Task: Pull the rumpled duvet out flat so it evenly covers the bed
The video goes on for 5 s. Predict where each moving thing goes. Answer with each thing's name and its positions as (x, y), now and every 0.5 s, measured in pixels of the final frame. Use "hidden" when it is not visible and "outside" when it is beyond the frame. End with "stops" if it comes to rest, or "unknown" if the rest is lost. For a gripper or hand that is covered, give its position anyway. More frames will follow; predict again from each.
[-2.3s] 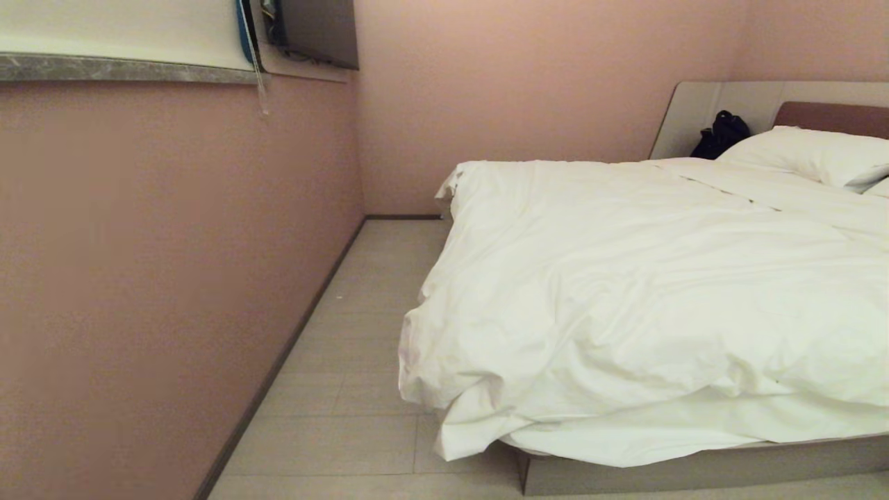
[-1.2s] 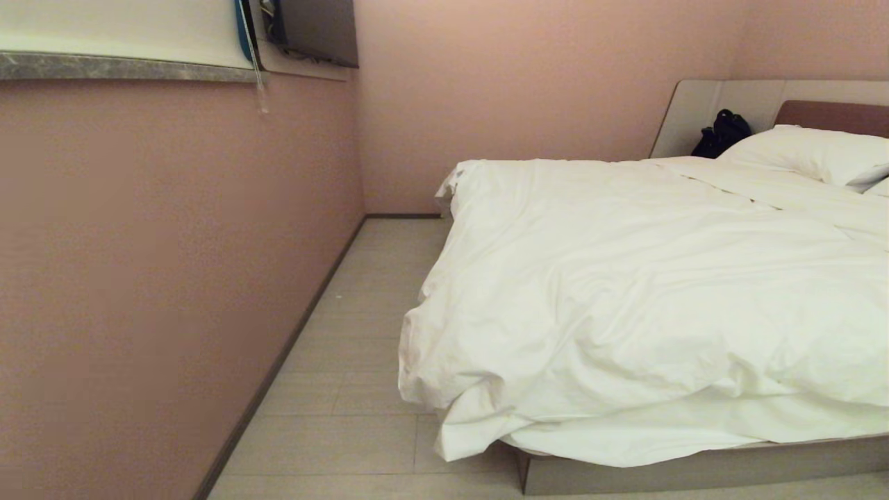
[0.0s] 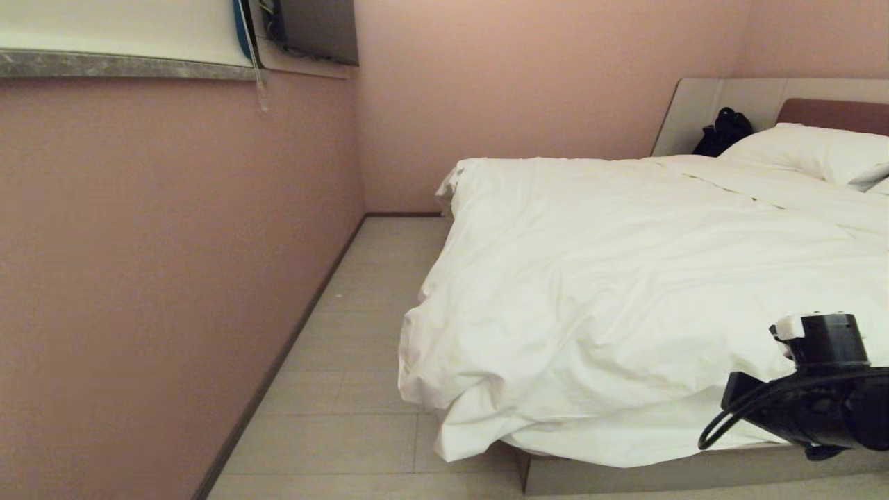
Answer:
robot's right gripper: (742, 408) (718, 397) (709, 406) (710, 410) (697, 403) (676, 389) (670, 383) (668, 380) (668, 380) (668, 380) (678, 398)

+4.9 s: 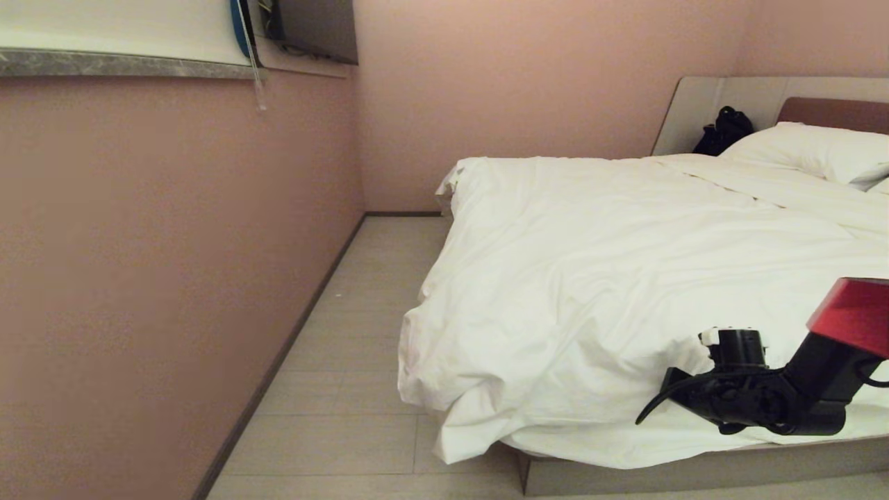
robot's right gripper: (676, 395) (698, 445) (706, 427) (750, 367) (779, 392) (790, 387) (780, 376) (782, 376) (770, 432) (748, 407) (748, 389)

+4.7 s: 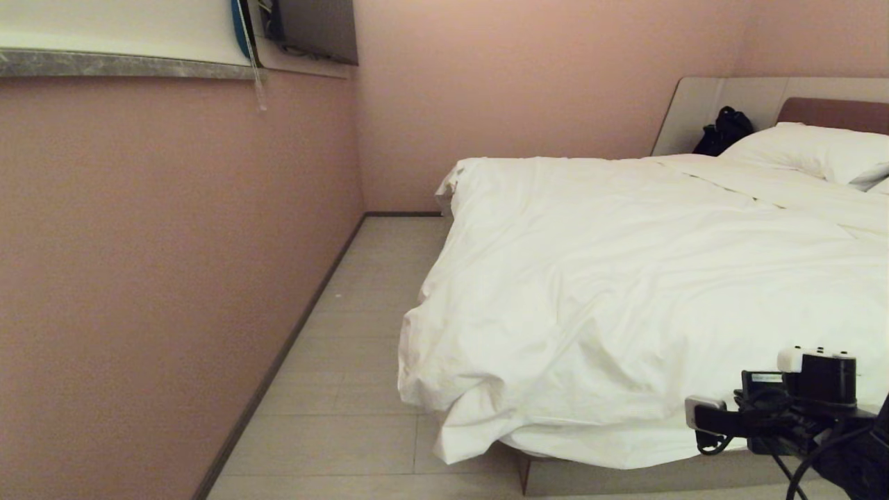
robot's right gripper: (746, 399) (747, 387) (739, 406) (730, 411) (722, 407) (718, 395) (716, 392) (711, 387) (708, 385) (706, 383) (715, 399)

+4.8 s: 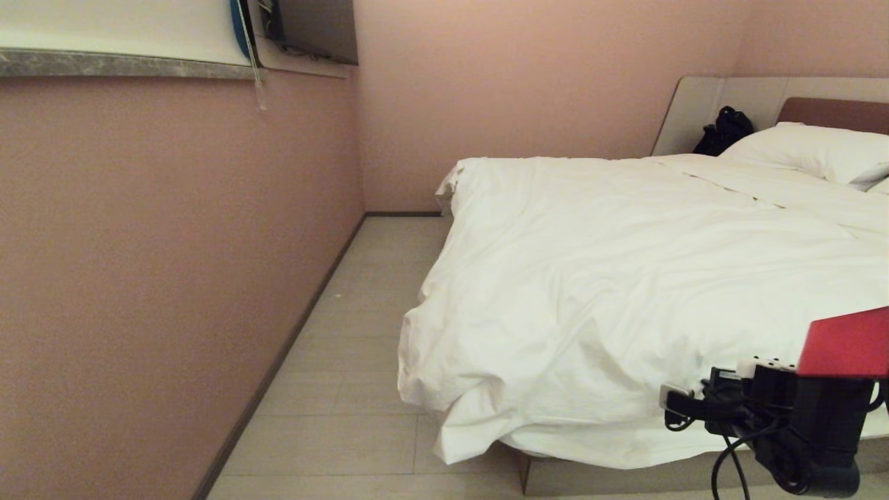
robot's right gripper: (710, 388) (723, 417) (724, 408) (720, 397) (712, 380) (708, 375) (709, 366) (710, 354) (710, 356) (712, 358) (730, 381)

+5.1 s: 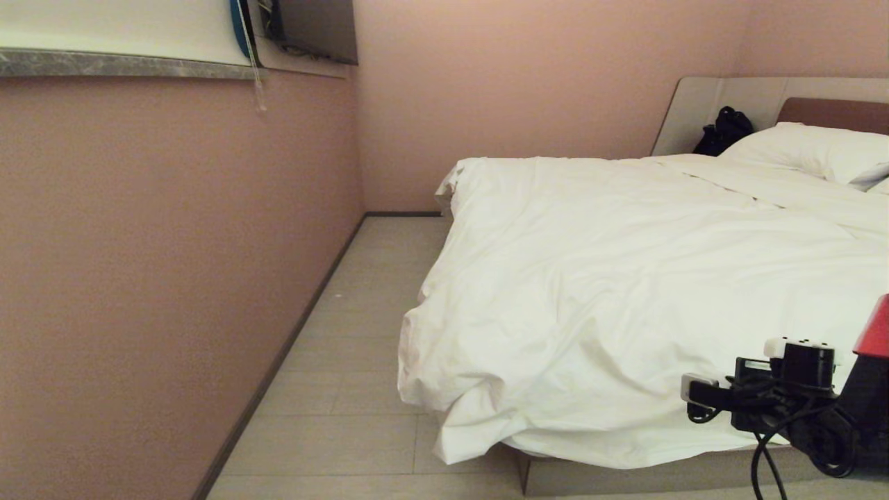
robot's right gripper: (733, 385) (748, 425) (749, 424) (747, 337) (737, 290) (734, 323) (743, 377) (760, 355) outside outside outside

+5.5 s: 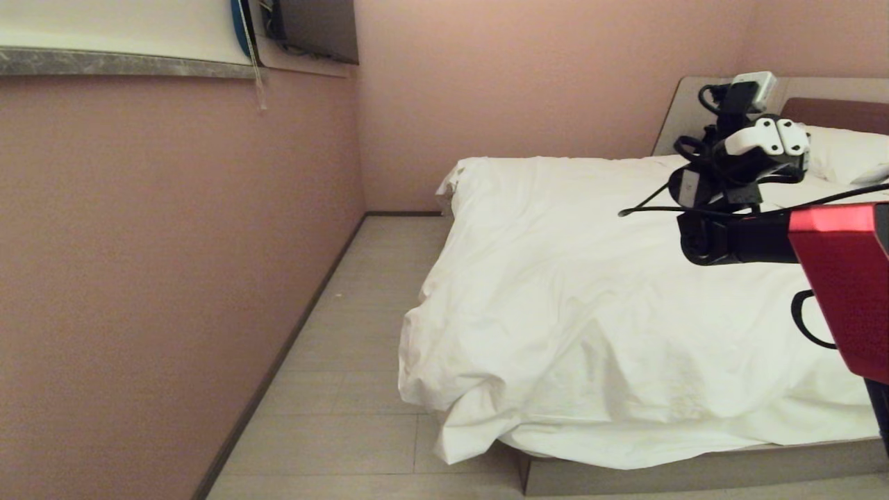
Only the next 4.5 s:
robot's right gripper: (793, 139) (684, 124) (620, 92) (598, 111) (605, 109) (644, 86) (694, 32) outside outside outside

